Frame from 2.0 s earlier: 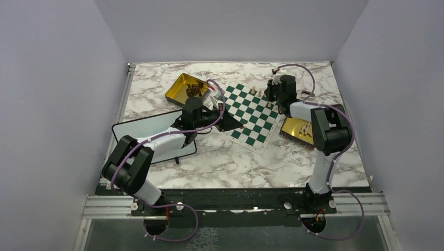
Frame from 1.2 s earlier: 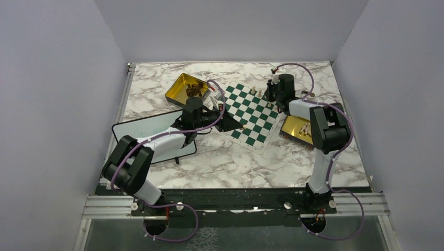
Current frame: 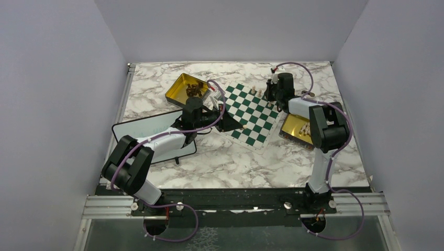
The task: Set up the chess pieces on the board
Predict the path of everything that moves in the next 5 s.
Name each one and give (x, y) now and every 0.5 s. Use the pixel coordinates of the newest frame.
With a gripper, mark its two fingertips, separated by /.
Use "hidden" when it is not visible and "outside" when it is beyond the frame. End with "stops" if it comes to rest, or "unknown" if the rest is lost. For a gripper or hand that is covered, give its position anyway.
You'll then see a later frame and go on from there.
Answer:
light wooden chess piece: (242, 128) (242, 128) (242, 128) (242, 124) (241, 112) (238, 102) (236, 99) stops
robot's left gripper: (242, 125)/(242, 125) (242, 125)/(242, 125) (242, 125)/(242, 125) (242, 121)/(242, 121) (239, 107)/(239, 107) (235, 98)/(235, 98) (233, 95)/(233, 95) stops
robot's right gripper: (265, 93)/(266, 93) (263, 94)/(268, 93) (263, 92)/(269, 91) (262, 85)/(268, 84) (246, 108)/(251, 104) (244, 111)/(248, 104) (235, 110)/(241, 101) (236, 104)/(244, 96) (234, 106)/(241, 98) (230, 105)/(237, 97) (230, 104)/(236, 98)

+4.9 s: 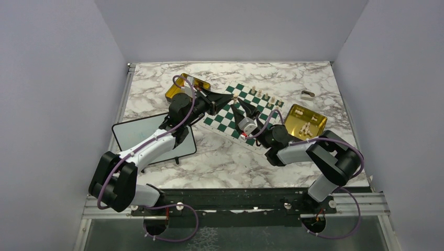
light wooden chess piece: (234, 98) (234, 98) (234, 98) (234, 98) (234, 98) (234, 98) (233, 97) (227, 100) (220, 110) (218, 113) (217, 113)
robot's left gripper: (232, 95)/(232, 95) (231, 96)/(231, 96) (231, 97)/(231, 97) (231, 97)/(231, 97) (230, 97)/(230, 97) (230, 97)/(230, 97) (230, 97)/(230, 97) (225, 99)/(225, 99) (220, 109)/(220, 109) (216, 113)/(216, 113) (216, 112)/(216, 112)
robot's right gripper: (230, 104)/(236, 98) (231, 104)/(235, 99) (231, 104)/(236, 99) (230, 105)/(235, 99) (231, 104)/(233, 102) (236, 108)/(238, 106) (254, 104)/(256, 103) (255, 98)/(257, 98) (255, 100)/(257, 100) (253, 109)/(254, 110) (251, 128)/(252, 128)

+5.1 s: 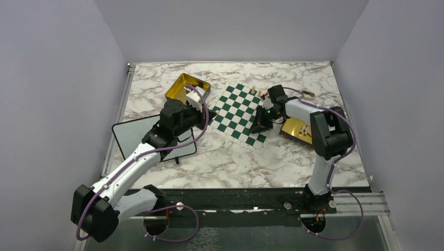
robot's right gripper: (250, 132)/(251, 132) (249, 134)/(250, 134) (248, 131)/(251, 132) (250, 129)/(253, 129) (253, 125)/(257, 125) (241, 123)/(245, 121) (242, 122)/(245, 118) (242, 126)/(246, 121) (243, 128)/(246, 124) stops

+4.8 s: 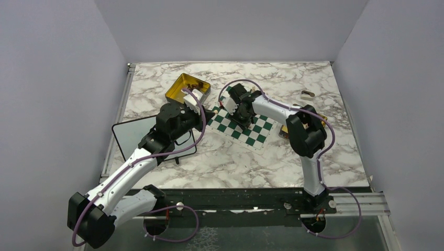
robot's left gripper: (214, 112)/(214, 112) (214, 112)/(214, 112) (214, 112)/(214, 112) (214, 112)/(214, 112) (217, 108)/(217, 108) (228, 91)/(228, 91) (232, 94)/(232, 94) (230, 93)/(230, 93) (226, 93)/(226, 93) stops
robot's right gripper: (243, 130)/(245, 126) (244, 129)/(246, 125) (245, 131)/(247, 126) (246, 129)/(247, 128) (251, 116)/(253, 115) (260, 117)/(262, 117) (267, 118)/(268, 117) (270, 120)/(272, 119) stops

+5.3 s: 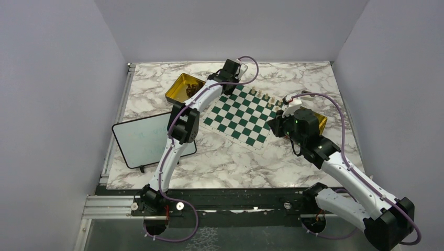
robot's left gripper: (227, 90)/(228, 91) (228, 88)/(229, 88) (228, 88)/(229, 89) (228, 89)/(230, 91) (226, 89)/(232, 92) (228, 83)/(236, 87) (234, 95)/(243, 104) (246, 101)/(251, 109) (247, 107)/(249, 110) (245, 109)/(247, 112) (241, 108)/(245, 113)
robot's right gripper: (269, 121)/(271, 121) (269, 121)/(271, 121) (269, 121)/(271, 121) (269, 121)/(271, 121) (269, 121)/(270, 121) (263, 116)/(264, 116) (254, 103)/(255, 103) (248, 98)/(249, 98) (248, 102)/(249, 102) (248, 106)/(249, 106) (249, 110)/(250, 110)

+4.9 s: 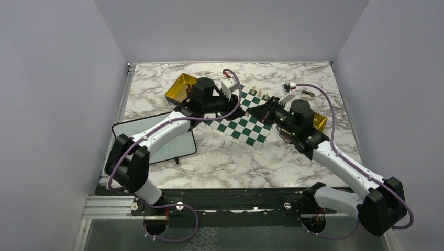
robot's left gripper: (242, 109)/(246, 113) (228, 106)/(241, 117) (210, 113)/(225, 122) (201, 115)/(218, 125) stops
robot's right gripper: (249, 109)/(249, 110) (258, 103)/(260, 103) (254, 99)/(256, 99) (257, 99)/(258, 99) (259, 100)/(261, 100) (258, 101)/(261, 101) (258, 103)/(261, 103) (258, 100)/(260, 100) (259, 102)/(261, 101) (262, 99)/(263, 98) (264, 99)/(266, 99)

